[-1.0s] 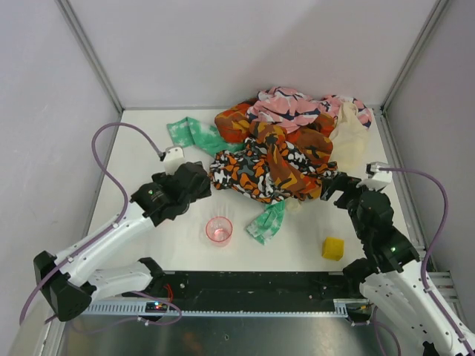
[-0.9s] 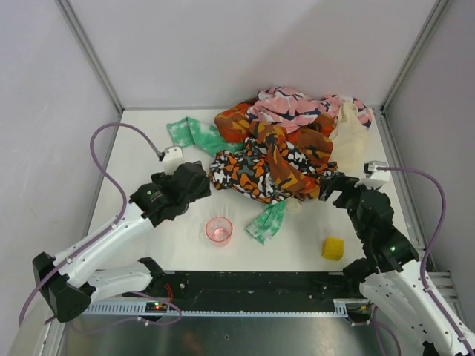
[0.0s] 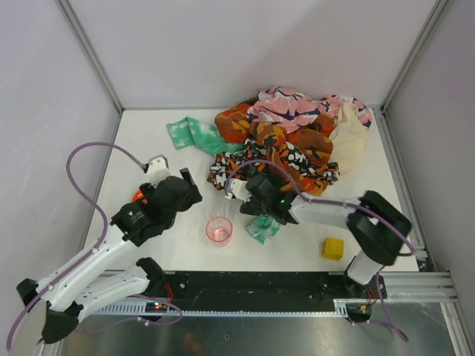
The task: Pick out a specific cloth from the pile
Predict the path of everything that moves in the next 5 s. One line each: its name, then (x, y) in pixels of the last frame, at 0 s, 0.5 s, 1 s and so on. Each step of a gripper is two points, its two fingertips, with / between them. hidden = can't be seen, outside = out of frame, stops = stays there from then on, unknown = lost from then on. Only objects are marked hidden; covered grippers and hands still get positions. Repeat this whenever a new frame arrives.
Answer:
light blue cloth: hidden hidden (271, 166) (271, 166) (269, 166) (267, 167) (269, 167) (273, 170) (235, 153) (187, 132) (159, 125)
green tie-dye cloth: (230, 165) (225, 155) (224, 144) (239, 138) (245, 136) stops
black, white and orange camouflage cloth: (263, 167) (262, 155) (261, 140) (289, 125) (303, 119) (306, 121) (310, 122) stops
orange and brown camouflage cloth: (282, 145) (281, 139) (279, 135) (284, 133) (286, 132) (286, 133) (286, 133) (284, 133) (283, 134) stops
pink patterned cloth: (303, 108) (305, 106) (307, 104) (307, 103) (307, 102) (307, 102) (309, 102) stops
cream cloth: (341, 148) (341, 146) (339, 143) (329, 150) (324, 154) stops
left gripper: (184, 169)/(200, 197) (181, 170)/(198, 197) (179, 169)/(197, 197) (190, 159)/(205, 189) (226, 153)/(233, 181) (272, 153)/(271, 175) (280, 151)/(277, 171) (268, 161)/(263, 170) (224, 134)/(221, 142) (172, 105)/(170, 113) (147, 94)/(146, 101)
right gripper: (242, 210)/(251, 202) (250, 176)/(256, 170) (265, 137)/(269, 133) (311, 126)/(313, 119) (330, 125)/(333, 113) (329, 129)/(333, 108) (353, 123)/(363, 93) (353, 154)/(373, 130) (350, 160)/(371, 136) (348, 161)/(369, 138) (346, 161)/(366, 137)

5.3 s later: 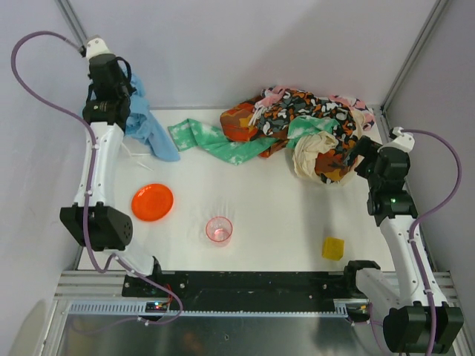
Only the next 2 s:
light blue cloth: (141, 120) (142, 136) (148, 149) (144, 151) (140, 151)
left gripper: (131, 88)/(130, 93) (134, 106)/(132, 112) (152, 119)/(139, 136) (162, 126)/(165, 149) (168, 134)/(189, 161)
right gripper: (345, 161)/(364, 137) (344, 162)/(362, 137) (342, 164)/(358, 138) (341, 173)/(358, 149) (339, 185)/(359, 162)

